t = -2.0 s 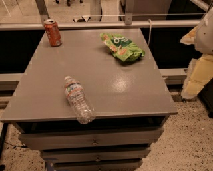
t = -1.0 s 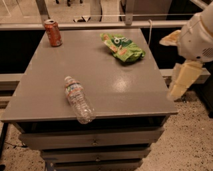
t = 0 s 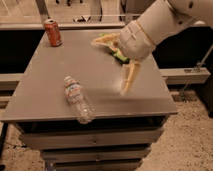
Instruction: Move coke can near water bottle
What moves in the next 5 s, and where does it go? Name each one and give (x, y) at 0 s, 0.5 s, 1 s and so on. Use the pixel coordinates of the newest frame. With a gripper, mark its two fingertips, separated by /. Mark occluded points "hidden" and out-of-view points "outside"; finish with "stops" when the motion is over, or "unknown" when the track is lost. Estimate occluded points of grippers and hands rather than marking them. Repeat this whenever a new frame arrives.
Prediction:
robot gripper with yellow fingers: (92, 43)/(123, 94) (91, 43)/(123, 94) (87, 39)/(119, 89) (80, 31)/(110, 80) (73, 17)/(93, 67) (71, 8)/(84, 61) (71, 5)/(82, 59) (67, 10)/(68, 60) (66, 17)/(55, 59) (68, 16)/(51, 53) (71, 17)/(49, 48)

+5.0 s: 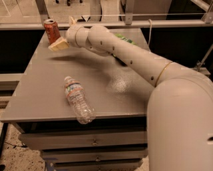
red coke can: (53, 33) (53, 33) (53, 33) (53, 32) (53, 33) (54, 33) (58, 34) (69, 39) (80, 44) (90, 48) (97, 52)
robot gripper with yellow fingers: (71, 17)/(49, 48) (70, 17)/(48, 45) (69, 16)/(46, 41) (58, 17)/(43, 33) (53, 19)/(42, 30) (54, 19)/(44, 31) (58, 18)/(48, 32) (68, 23)/(60, 39) (79, 27)/(71, 44) (90, 30)/(82, 48) (96, 34)/(87, 53)

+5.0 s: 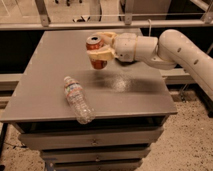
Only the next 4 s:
red coke can: (97, 52) (94, 63) (93, 68) (93, 72) (93, 73) (92, 74) stops
robot gripper with yellow fingers: (96, 34)/(87, 53) (91, 44)/(85, 64) (90, 50)/(85, 70) (89, 53)/(85, 75) (90, 54)/(86, 81) (91, 55)/(87, 87) (97, 52)/(92, 95) (116, 37)/(112, 84) (135, 23)/(132, 72)

